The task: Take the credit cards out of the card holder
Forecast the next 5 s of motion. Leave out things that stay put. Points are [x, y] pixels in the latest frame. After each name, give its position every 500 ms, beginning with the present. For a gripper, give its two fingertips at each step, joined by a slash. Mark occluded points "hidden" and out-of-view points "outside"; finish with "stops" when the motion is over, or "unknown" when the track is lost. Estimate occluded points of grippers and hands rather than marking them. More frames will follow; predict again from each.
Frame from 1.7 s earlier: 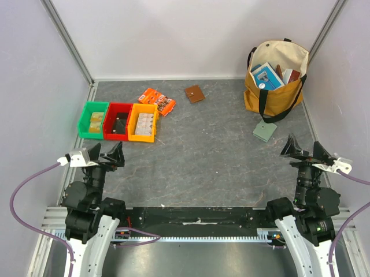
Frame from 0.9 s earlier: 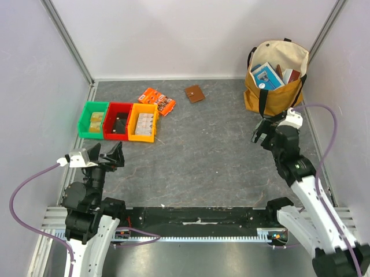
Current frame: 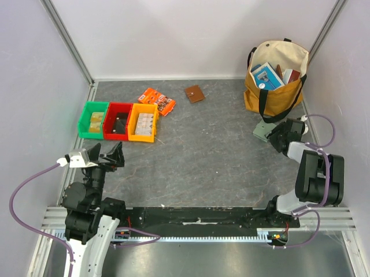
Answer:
green card holder: [265, 131] [264, 131] [234, 144] [201, 167] [193, 173] [192, 173] [191, 173] [192, 173] [192, 172] [192, 169] [191, 164]
robot's left gripper: [100, 142]/[119, 140] [101, 142]/[120, 140] [118, 137]/[136, 137] [150, 152]/[163, 150] [169, 169]/[181, 168] [175, 172]/[186, 171] [184, 165]/[192, 165] [188, 170]/[195, 172] [189, 170]/[191, 171] [185, 162]/[185, 162] [176, 167]/[176, 167]
robot's right gripper: [266, 135]/[273, 143] [268, 135]/[269, 136] [242, 146]/[242, 146] [205, 171]/[205, 171] [203, 169]/[210, 170] [198, 173]/[200, 173] [200, 172]/[200, 172] [199, 172]/[199, 172] [200, 171]/[200, 171] [201, 171]/[201, 171] [198, 160]/[206, 159]

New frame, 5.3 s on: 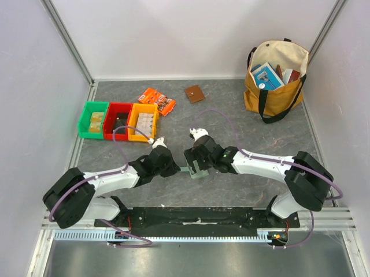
green card holder: [197, 166] [195, 166] [195, 163] [195, 162] [193, 163] [190, 163] [187, 163] [189, 161] [185, 161] [182, 162] [182, 163]
robot's left gripper: [179, 169]/[179, 169] [179, 169]/[179, 169] [177, 168]/[177, 168] [171, 168]/[171, 168] [167, 161]/[167, 161] [168, 160]/[168, 160] [168, 159]/[168, 159] [175, 149]/[175, 149] [172, 154]/[172, 154] [160, 168]/[160, 168] [159, 169]/[159, 169]
robot's right gripper: [191, 166]/[206, 159] [189, 169]/[204, 159] [195, 159]/[207, 152] [209, 157]/[215, 155] [210, 161]/[212, 161] [193, 148]/[200, 145] [178, 158]/[183, 156] [198, 161]/[201, 160] [196, 159]/[201, 158] [186, 160]/[192, 158] [186, 159]/[195, 157]

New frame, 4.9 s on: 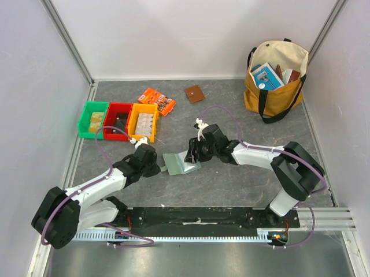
robot's left gripper: [159, 169]/[159, 169] [159, 169]/[159, 169] [159, 167]/[159, 167] [152, 159]/[164, 155] [165, 158]/[170, 156] [172, 161]/[175, 160] [165, 164]/[166, 164] [165, 161]/[165, 161] [163, 159]/[165, 159] [172, 144]/[177, 142] [174, 157]/[182, 155]
robot's right gripper: [185, 160]/[193, 158] [186, 161]/[194, 159] [174, 166]/[181, 163] [169, 174]/[177, 169] [172, 169]/[178, 165] [180, 162]/[186, 159] [190, 157]/[193, 156] [192, 159]/[195, 158] [192, 160]/[195, 159] stops

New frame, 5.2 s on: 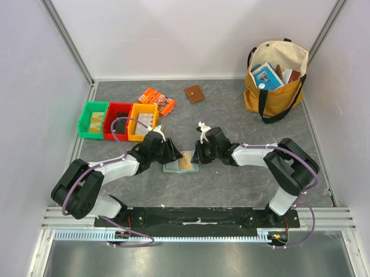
robot's left gripper: [176, 158]/[182, 156] [177, 161]/[180, 160] [180, 162]/[182, 161] [182, 163]/[182, 163] [182, 164]/[183, 164] [180, 165]/[180, 165] [177, 166]/[178, 166] [178, 166]/[180, 164] [180, 165]/[182, 164] [180, 166]/[180, 166] [180, 168]/[180, 168]

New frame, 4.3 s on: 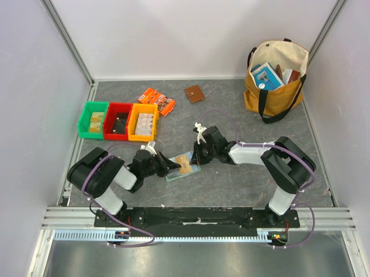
robot's right gripper: [191, 163]/[191, 163] [192, 162]/[192, 162] [191, 162]/[194, 161] [188, 164]/[192, 163] [191, 162]/[191, 162] [191, 163]/[191, 163] [193, 164]/[194, 164] [192, 159]/[197, 157] [191, 165]/[195, 163] [191, 166]/[192, 166] [190, 165]/[190, 165]

